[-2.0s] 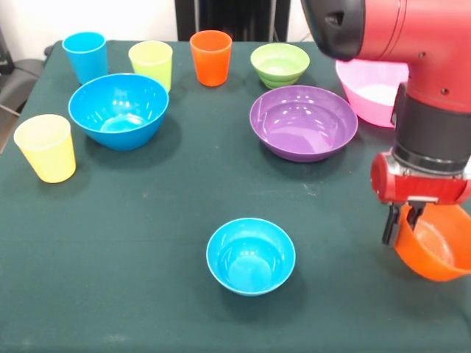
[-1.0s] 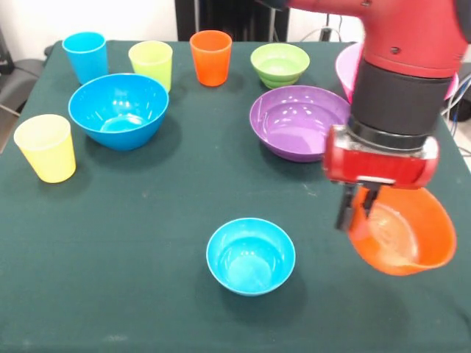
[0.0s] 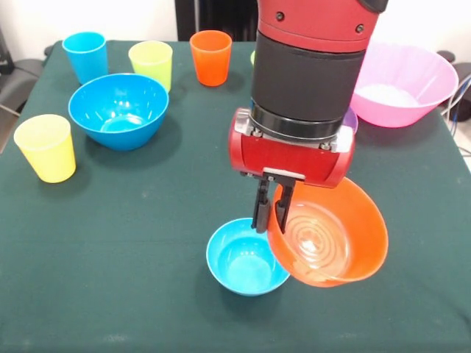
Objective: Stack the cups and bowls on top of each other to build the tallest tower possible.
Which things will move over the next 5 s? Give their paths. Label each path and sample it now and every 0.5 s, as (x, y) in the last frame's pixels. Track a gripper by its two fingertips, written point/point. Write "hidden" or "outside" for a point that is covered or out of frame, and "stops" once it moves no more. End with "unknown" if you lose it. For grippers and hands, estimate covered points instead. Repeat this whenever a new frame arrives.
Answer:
orange bowl: (327, 230) (335, 237) (303, 242) (260, 244) (254, 241) (260, 241) (269, 242) (277, 243) (261, 244) (233, 241) (237, 228)
robot gripper: (260, 232)/(283, 233) (264, 240)/(287, 240) (233, 245)/(255, 246) (193, 246)/(213, 249) (189, 245)/(208, 247) (199, 245)/(218, 246) (210, 247)/(228, 248) (218, 249)/(236, 249) (201, 250)/(219, 252) (174, 246)/(190, 249) (182, 234)/(197, 236)

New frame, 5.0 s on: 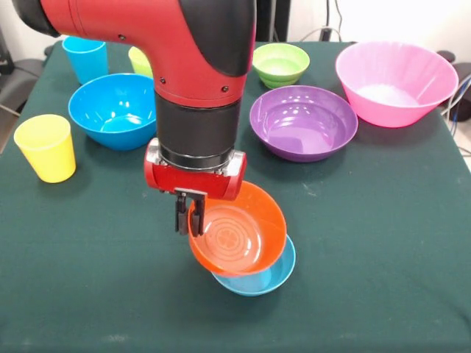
orange bowl: (237, 228) (243, 219) (245, 220) (247, 228) (256, 235) (267, 238) (269, 238) (270, 239) (271, 240) (271, 235) (271, 233)
small blue bowl: (251, 257) (251, 257) (251, 257) (251, 257) (251, 249) (263, 251) (264, 251) stops
robot gripper: (182, 234)/(197, 236) (189, 226)/(204, 227) (191, 227)/(206, 228) (194, 233)/(208, 235) (204, 238)/(218, 240) (215, 238)/(230, 240) (217, 240)/(231, 241) (217, 243)/(231, 244) (218, 243)/(232, 245) (217, 242)/(234, 243) (216, 241)/(233, 241)

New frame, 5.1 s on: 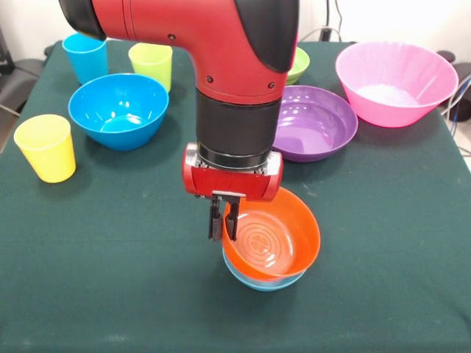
robot gripper: (216, 240)/(233, 240) (216, 240)/(234, 240) (218, 240)/(236, 240) (220, 241)/(237, 240) (220, 241)/(238, 240) (220, 241)/(239, 240) (221, 241)/(239, 240) (222, 241)/(240, 240) (222, 242)/(240, 241) (218, 240)/(244, 241) (206, 240)/(254, 245)

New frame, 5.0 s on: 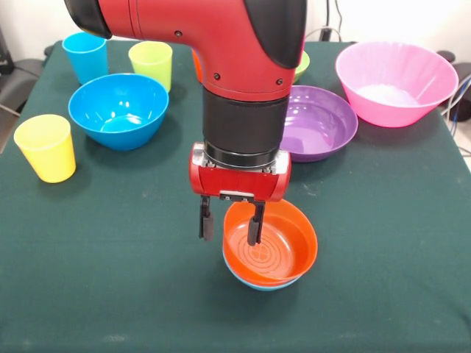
robot gripper: (206, 240)/(254, 245) (207, 240)/(255, 245) (213, 236)/(262, 241) (233, 229)/(284, 233) (268, 228)/(319, 230) (285, 237)/(333, 238) (284, 249)/(329, 251) (284, 257)/(327, 258) stops

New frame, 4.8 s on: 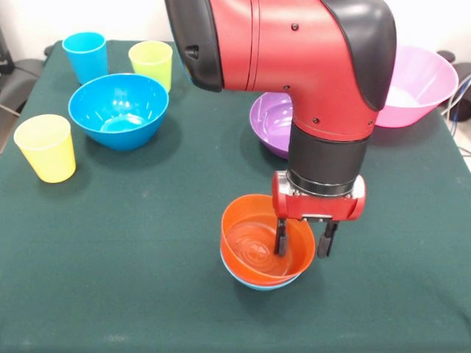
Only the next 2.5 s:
robot gripper: (280, 255)/(323, 257) (291, 253)/(333, 254) (306, 251)/(327, 250) (307, 248)/(322, 248) (294, 248)/(331, 250) (288, 249)/(335, 252)

